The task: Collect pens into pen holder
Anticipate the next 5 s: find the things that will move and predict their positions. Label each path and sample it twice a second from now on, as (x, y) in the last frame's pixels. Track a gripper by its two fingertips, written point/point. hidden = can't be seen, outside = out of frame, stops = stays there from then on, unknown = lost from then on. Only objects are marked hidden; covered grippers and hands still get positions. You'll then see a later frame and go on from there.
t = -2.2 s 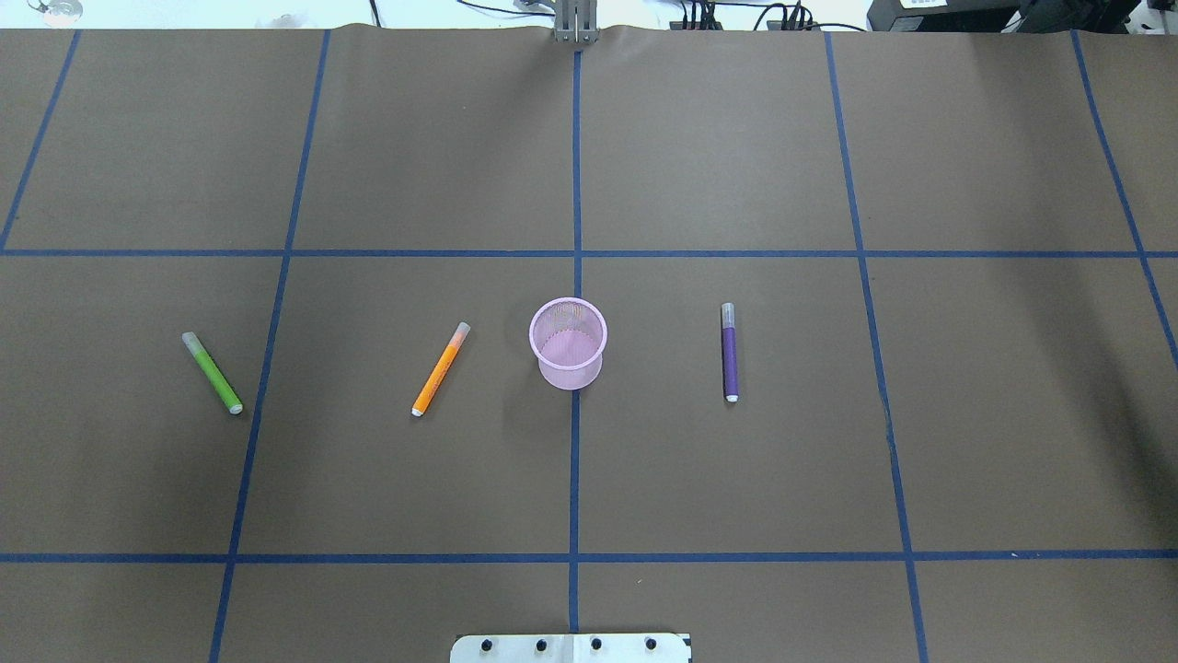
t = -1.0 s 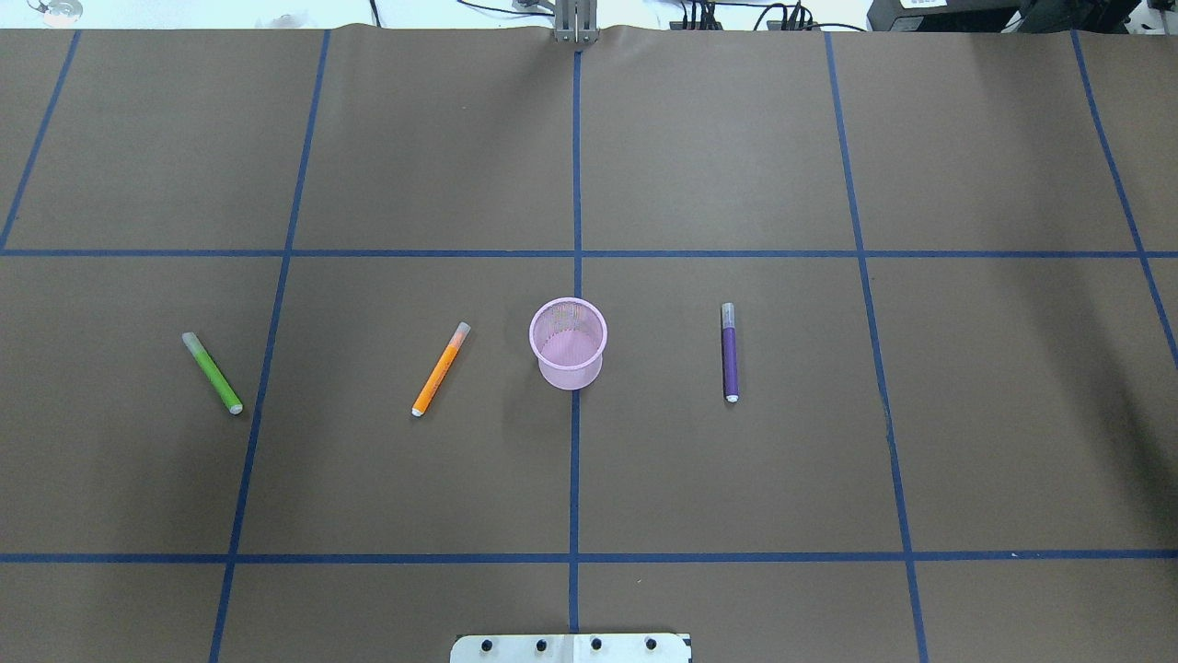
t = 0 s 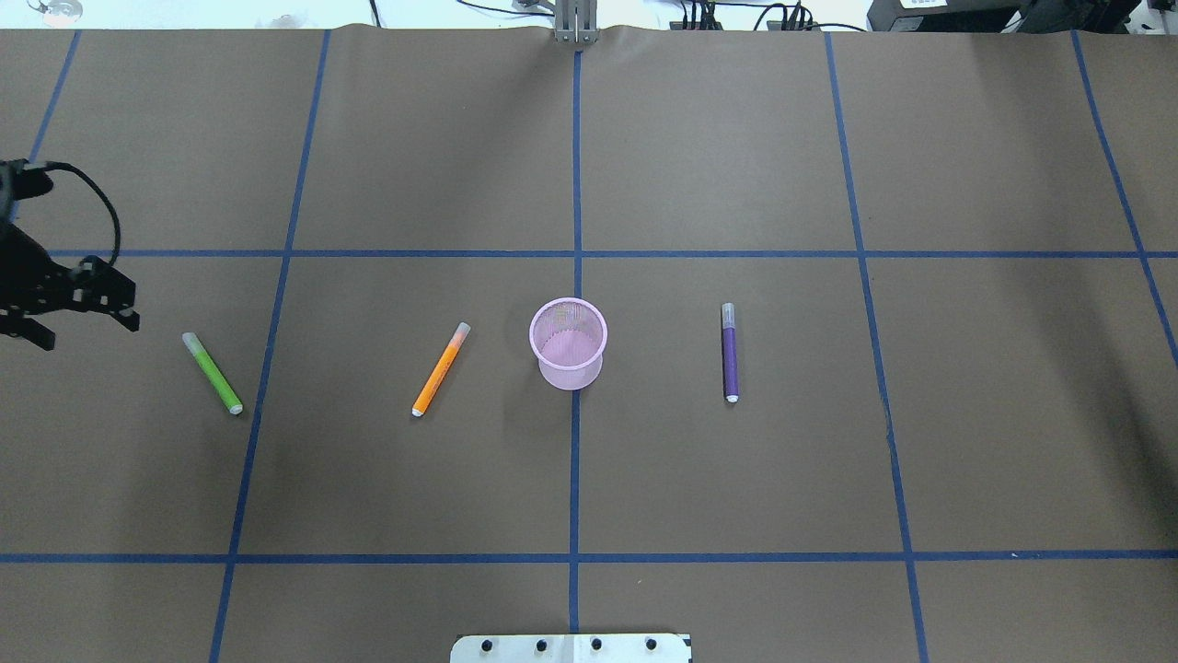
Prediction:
green pen: (212, 372) (212, 372) (212, 372) (212, 372) (206, 379) (245, 372) (330, 351) (425, 325) (533, 296) (580, 284) (579, 312)
robot's left gripper: (47, 337)/(126, 321) (133, 356)/(206, 336) (164, 371)/(227, 348) (173, 372)/(226, 352) (186, 371)/(219, 359) (205, 366)/(217, 361) (287, 343)/(299, 340) (426, 304)/(439, 307) (556, 273)/(568, 279) (583, 264)/(595, 272) (586, 273)/(598, 280)
robot's right gripper: outside outside outside outside outside outside outside outside (1172, 234)/outside (1164, 237)/outside (1157, 238)/outside

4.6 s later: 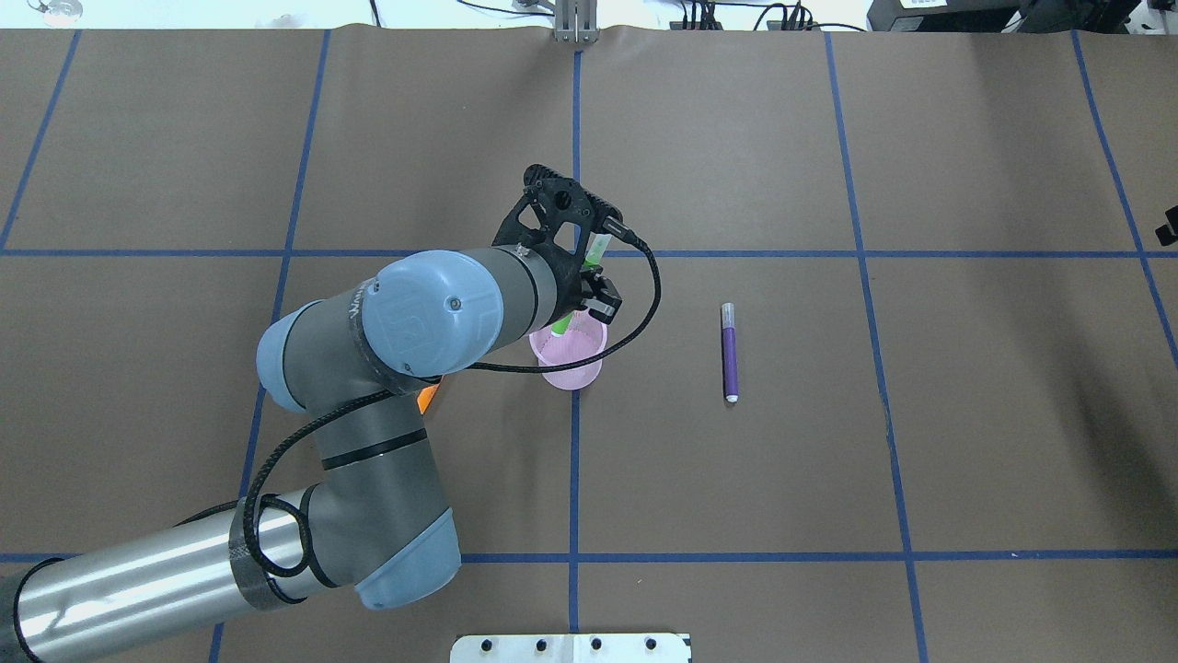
green pen: (582, 284) (578, 323) stops
robot's left gripper: (584, 265)/(595, 273) (579, 270)/(604, 285) (470, 250)/(534, 288) (314, 220)/(381, 253) (206, 165)/(276, 194) (174, 149)/(245, 180) stops
robot's right gripper: (1163, 238)/outside (1148, 237)/outside (1148, 251)/outside outside outside outside outside outside outside outside outside

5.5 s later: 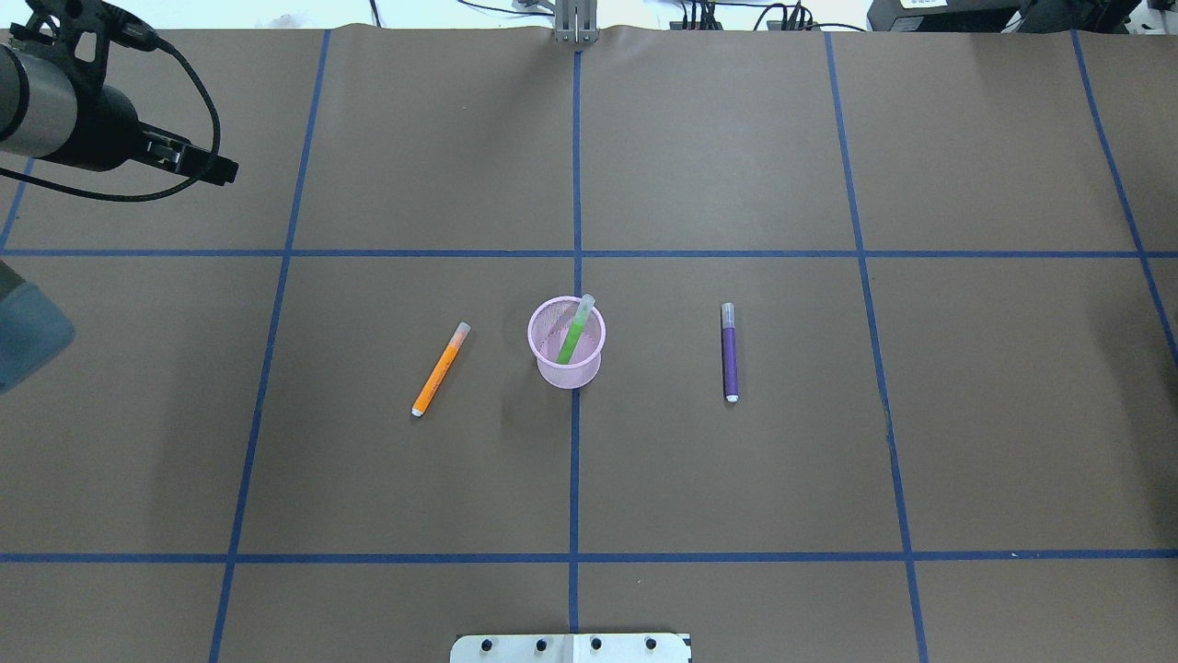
yellow pen: hidden (1075, 228) (877, 190) (709, 211) (621, 262) (590, 281) (580, 320) stops
robot's left gripper: (161, 142)/(232, 172) (145, 137)/(215, 164) (139, 141)/(208, 166) (136, 140)/(206, 164) (135, 138)/(206, 161) (135, 138)/(206, 161) (140, 137)/(211, 158) (250, 167)/(317, 182) (361, 282)/(420, 301) (404, 326)/(455, 359) (429, 325)/(473, 355)
robot's right gripper: outside (1091, 221)/(1101, 221) (865, 168)/(875, 171) (690, 184)/(702, 189) (616, 246)/(628, 250) (589, 262)/(602, 265) (573, 274)/(609, 283) (609, 242)/(681, 262) (775, 216)/(845, 228) (842, 230)/(912, 239) (848, 235)/(918, 243)

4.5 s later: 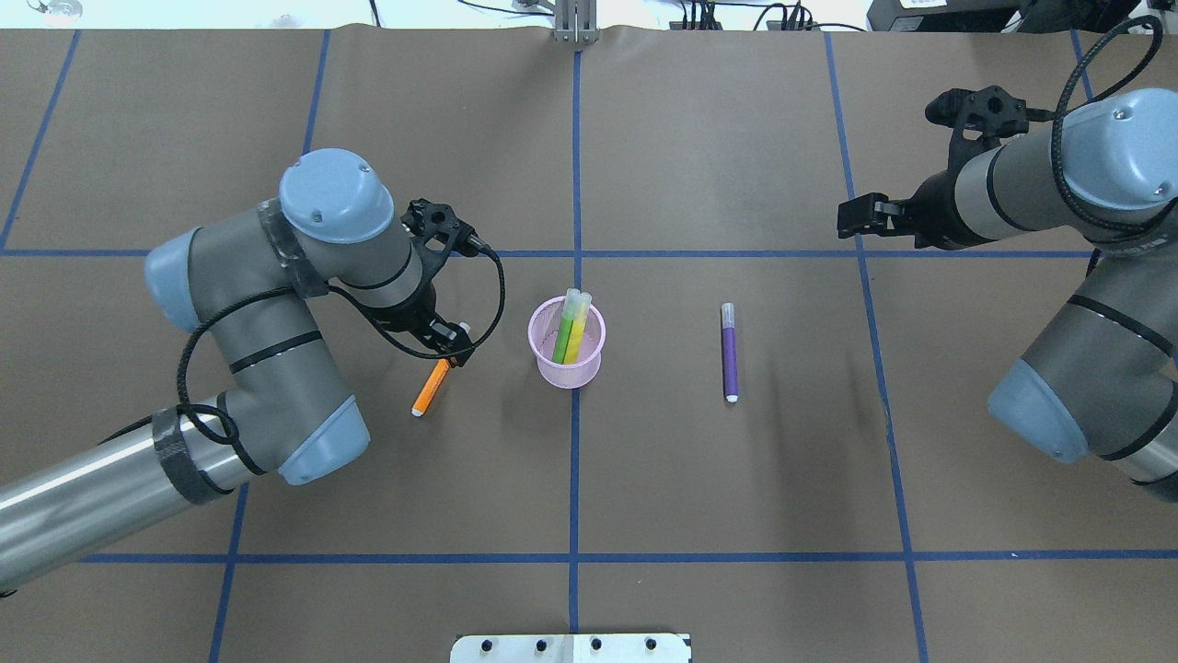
orange pen: (440, 368) (440, 368) (440, 368) (440, 368) (440, 368) (435, 365) (473, 312) (512, 277) (542, 300) (572, 324) (571, 328)
robot's left gripper: (404, 326)/(454, 359) (429, 325)/(473, 355) (432, 332)/(467, 356) (434, 339)/(464, 360) (435, 343)/(460, 361) (444, 347)/(453, 353) (465, 284)/(475, 290) (528, 253)/(539, 261) (573, 269)/(584, 278) (574, 269)/(592, 281) (527, 230)/(600, 263)
robot's right gripper: (842, 230)/(912, 239) (848, 235)/(918, 243) (846, 234)/(916, 243) (843, 233)/(913, 242) (842, 232)/(912, 242) (842, 232)/(912, 242) (840, 230)/(910, 240) (835, 226)/(905, 236) (833, 225)/(903, 236) (831, 226)/(901, 236) (779, 248)/(847, 258)

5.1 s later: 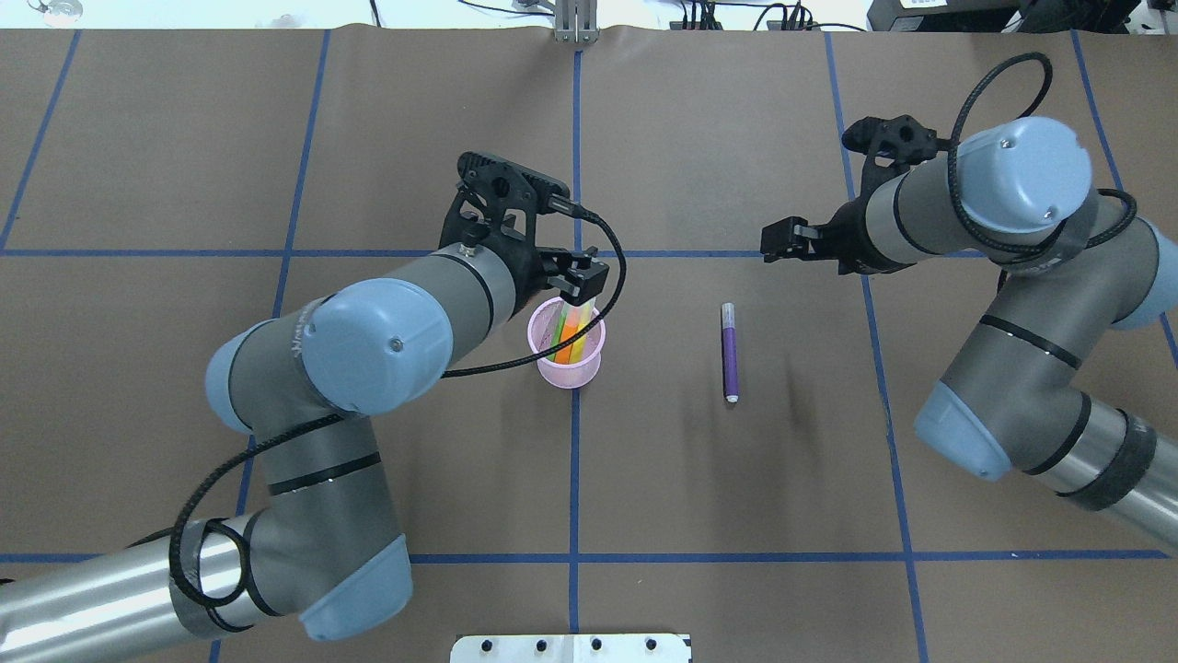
purple pen: (729, 352) (729, 352) (729, 352) (729, 352) (729, 352) (726, 349) (720, 343) (714, 337) (672, 303) (640, 278) hidden
robot's left gripper: (513, 223)/(587, 254) (357, 196)/(428, 211) (308, 194)/(380, 211) (303, 193)/(375, 211) (303, 192)/(375, 210) (303, 192)/(375, 210) (303, 193)/(375, 211) (304, 192)/(376, 210) (297, 182)/(370, 200) (287, 185)/(360, 201) (278, 192)/(351, 208)
robot's right gripper: (768, 255)/(835, 266) (703, 293)/(768, 303) (702, 306)/(768, 310) (703, 318)/(758, 322) (710, 327)/(754, 330) (709, 337)/(747, 339) (717, 340)/(730, 341) (708, 322)/(720, 323) (688, 256)/(702, 259) (625, 252)/(639, 257) (581, 258)/(595, 263)

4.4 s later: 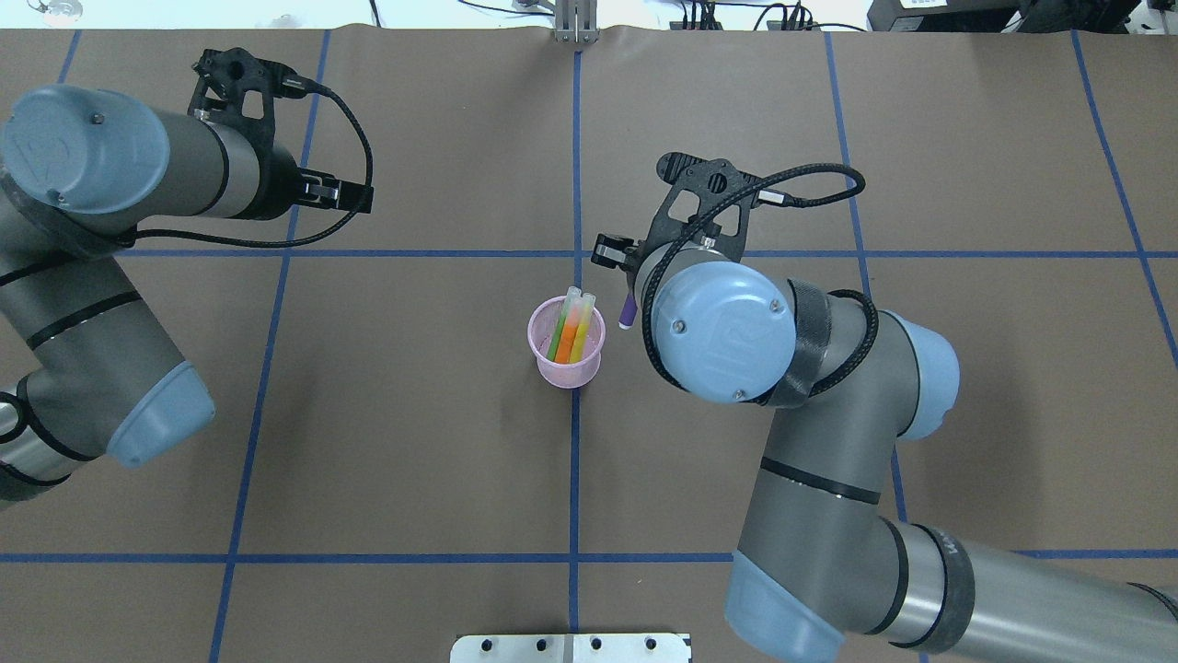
purple pen: (640, 278) hidden hidden hidden (572, 330) stops
robot's left gripper: (291, 182)/(364, 199) (279, 191)/(352, 207) (278, 192)/(350, 208) (280, 193)/(352, 209) (235, 177)/(308, 196) (57, 171)/(129, 194) outside outside outside outside outside
robot's right gripper: (642, 251)/(656, 255) (587, 254)/(601, 259) (574, 269)/(588, 273) (551, 267)/(602, 281) (612, 240)/(691, 258) (853, 186)/(931, 188) (1117, 171)/outside outside outside outside outside

